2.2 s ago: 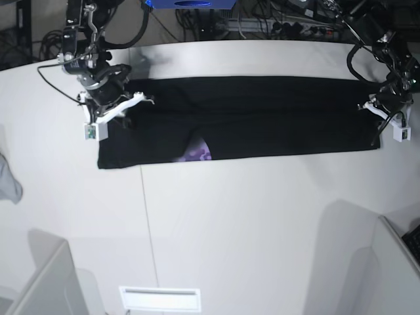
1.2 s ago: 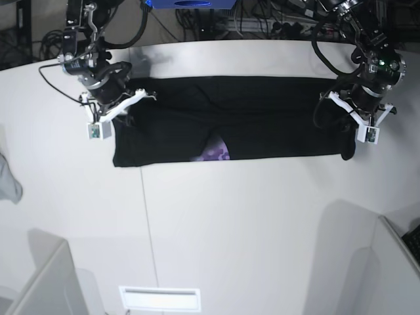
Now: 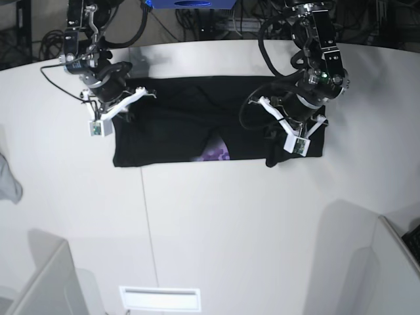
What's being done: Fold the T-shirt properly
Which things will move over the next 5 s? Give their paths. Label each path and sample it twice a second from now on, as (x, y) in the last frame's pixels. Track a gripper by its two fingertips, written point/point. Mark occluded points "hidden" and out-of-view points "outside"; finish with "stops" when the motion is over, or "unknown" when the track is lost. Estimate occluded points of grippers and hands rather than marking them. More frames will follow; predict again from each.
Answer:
robot's left gripper: (266, 137)/(263, 136) (254, 137)/(251, 136) (251, 130)/(249, 129) (258, 137)/(232, 129) (216, 141)/(190, 127) (326, 134)/(326, 134) (346, 117)/(346, 117) (338, 115)/(338, 115) (337, 114)/(337, 114) (338, 115)/(338, 115) (336, 118)/(336, 118)
robot's right gripper: (135, 126)/(134, 125) (135, 125)/(134, 125) (135, 126)/(134, 126) (135, 126)/(134, 126) (135, 126)/(134, 126) (116, 150)/(98, 144) (112, 137)/(91, 134) (103, 142)/(84, 138) (113, 139)/(96, 134) (129, 140)/(115, 132) (139, 134)/(130, 131)

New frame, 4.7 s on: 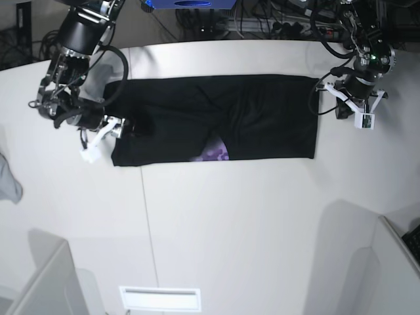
black T-shirt with sun print: (213, 119) (209, 121) (213, 122) (227, 123) (239, 124) (244, 123) (244, 123) (237, 125) stops
robot's left gripper: (337, 118)/(337, 118) (330, 114)/(330, 114) (322, 122)/(322, 121) (294, 128)/(294, 128) (290, 128)/(290, 128) (290, 128)/(290, 128) (289, 128)/(289, 128) (273, 135)/(273, 135) (276, 131)/(276, 131) (324, 129)/(324, 129) (382, 96)/(382, 96)
robot's right gripper: (144, 135)/(128, 130) (134, 129)/(133, 129) (141, 146)/(140, 146) (181, 149)/(179, 149) (217, 151)/(216, 151) (252, 139)/(250, 139) (261, 138)/(259, 138) (238, 152)/(236, 152) (251, 147)/(250, 147) (258, 143)/(256, 143) (254, 143)/(252, 143)

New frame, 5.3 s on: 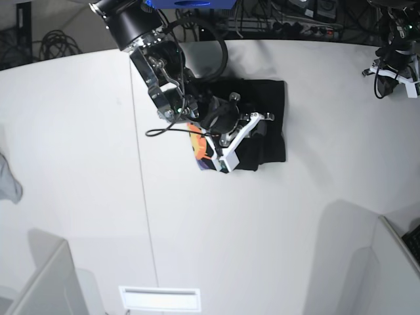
black T-shirt with sun print: (238, 124) (239, 124) (241, 125) (241, 124) (241, 123) (241, 123) (241, 123) (242, 123) (241, 120) (233, 116) (226, 112)
robot's left gripper: (382, 96)/(382, 96) (382, 97)/(382, 97) (382, 97)/(382, 97) (382, 98)/(382, 98) (357, 113)/(357, 113) (322, 128)/(309, 127) (302, 128)/(273, 128) (278, 126)/(268, 126) (270, 129)/(266, 128) (258, 136)/(254, 132) (240, 138)/(239, 132)
robot's right gripper: (261, 138)/(259, 138) (270, 143)/(250, 143) (287, 131)/(265, 133) (333, 99)/(312, 114) (225, 175)/(225, 175) (205, 157)/(205, 157) (204, 151)/(204, 151) (188, 153)/(188, 153) (155, 144)/(155, 144) (143, 135)/(143, 135) (131, 135)/(131, 135)

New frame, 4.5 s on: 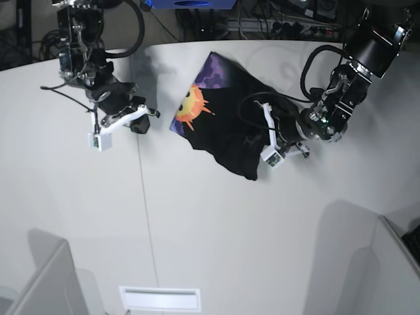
black T-shirt with sun print: (232, 116) (226, 112) (211, 114) (201, 116) (201, 117) (202, 118) stops
robot's left gripper: (257, 136)/(253, 133) (239, 138)/(238, 132) (213, 143)/(213, 138) (196, 141)/(196, 136) (195, 144)/(196, 139) (192, 179)/(198, 142) (224, 230)/(209, 189) (278, 160)/(278, 160) (297, 94)/(297, 94) (307, 32)/(307, 32) (295, 10)/(295, 9)
robot's right gripper: (143, 136)/(143, 136) (128, 134)/(128, 134) (103, 122)/(103, 122) (103, 123)/(103, 123) (103, 123)/(103, 123) (104, 123)/(104, 123) (103, 121)/(103, 121) (97, 97)/(97, 97) (75, 86)/(75, 86) (60, 34)/(60, 34) outside

